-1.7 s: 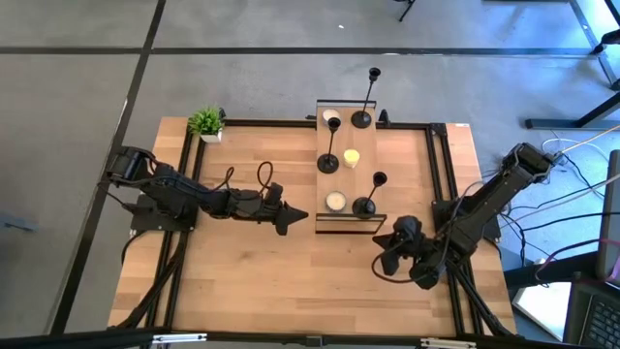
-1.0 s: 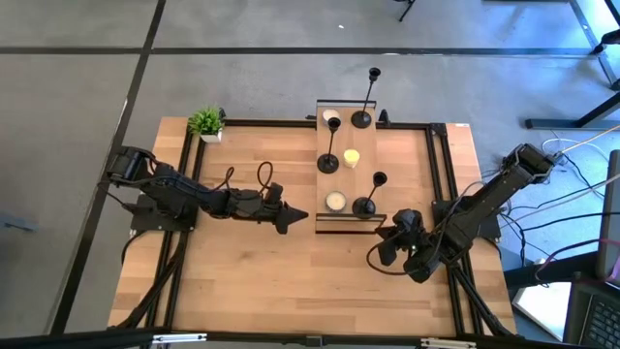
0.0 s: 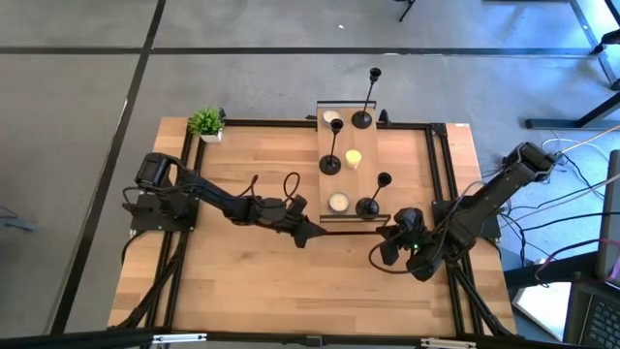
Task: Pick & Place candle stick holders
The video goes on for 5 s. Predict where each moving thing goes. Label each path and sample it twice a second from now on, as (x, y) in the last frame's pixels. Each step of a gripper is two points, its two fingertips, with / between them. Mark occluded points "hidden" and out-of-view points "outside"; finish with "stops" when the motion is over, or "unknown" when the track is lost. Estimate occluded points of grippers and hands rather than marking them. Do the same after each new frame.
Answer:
robot's left gripper: (327, 233)/(327, 233) (328, 227)/(328, 227) (326, 227)/(326, 227) (325, 226)/(325, 226) (322, 232)/(322, 232) (309, 230)/(309, 230) stops
robot's right gripper: (377, 229)/(377, 229) (376, 229)/(376, 229) (376, 229)/(376, 229) (376, 230)/(376, 230) (378, 232)/(378, 232) (405, 225)/(405, 225) (403, 216)/(403, 216) (401, 215)/(401, 215) (396, 219)/(396, 219) (391, 219)/(391, 219) (388, 219)/(388, 219)

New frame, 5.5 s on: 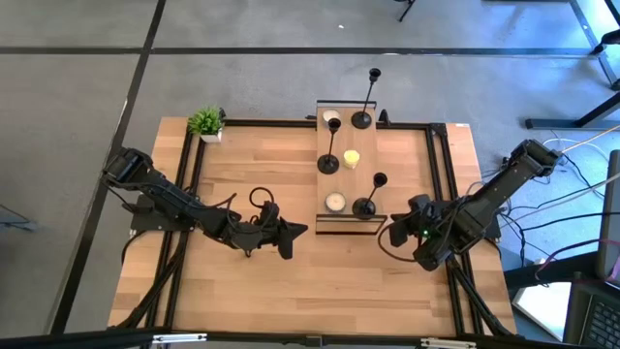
robot's left gripper: (308, 227)/(308, 227) (312, 227)/(312, 227) (313, 224)/(313, 224) (305, 218)/(305, 218) (305, 216)/(305, 217) (305, 214)/(305, 214) (306, 201)/(306, 201) (304, 181)/(304, 181) (304, 174)/(304, 174) stops
robot's right gripper: (392, 216)/(392, 216) (398, 200)/(398, 200) (396, 231)/(396, 231) (415, 270)/(415, 270) (415, 289)/(415, 289) (411, 284)/(411, 284) (410, 265)/(410, 264) (419, 239)/(419, 239) (417, 239)/(417, 239) (407, 211)/(407, 211) (409, 201)/(409, 201)

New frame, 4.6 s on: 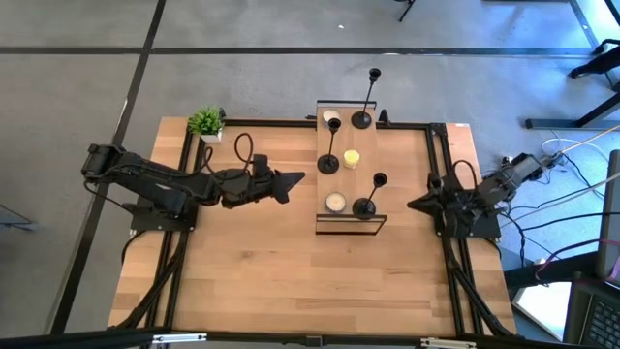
robot's left gripper: (305, 174)/(305, 174) (306, 175)/(306, 175) (306, 176)/(306, 176) (307, 178)/(307, 178) (307, 178)/(307, 178) (307, 181)/(307, 181) (307, 182)/(307, 182) (307, 184)/(307, 184) (308, 185)/(308, 185) (311, 187)/(311, 187) (307, 190)/(307, 190)
robot's right gripper: (408, 206)/(408, 206) (407, 203)/(407, 203) (398, 211)/(398, 211) (396, 204)/(396, 204) (392, 202)/(392, 202) (389, 194)/(389, 194) (388, 183)/(388, 183) stops

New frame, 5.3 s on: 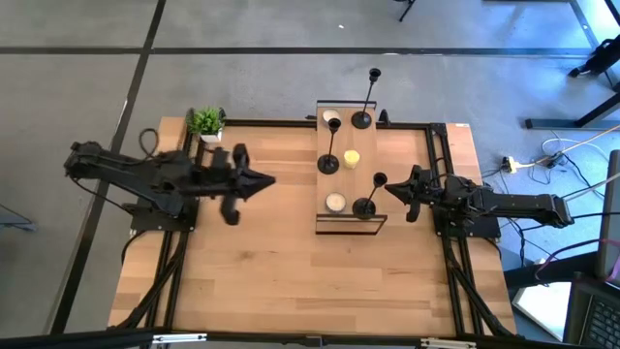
robot's left gripper: (279, 181)/(279, 181) (231, 183)/(231, 183) (224, 187)/(224, 187) (233, 193)/(233, 193) (239, 196)/(239, 196) (241, 199)/(241, 199) (241, 201)/(241, 202) (245, 204)/(245, 204) stops

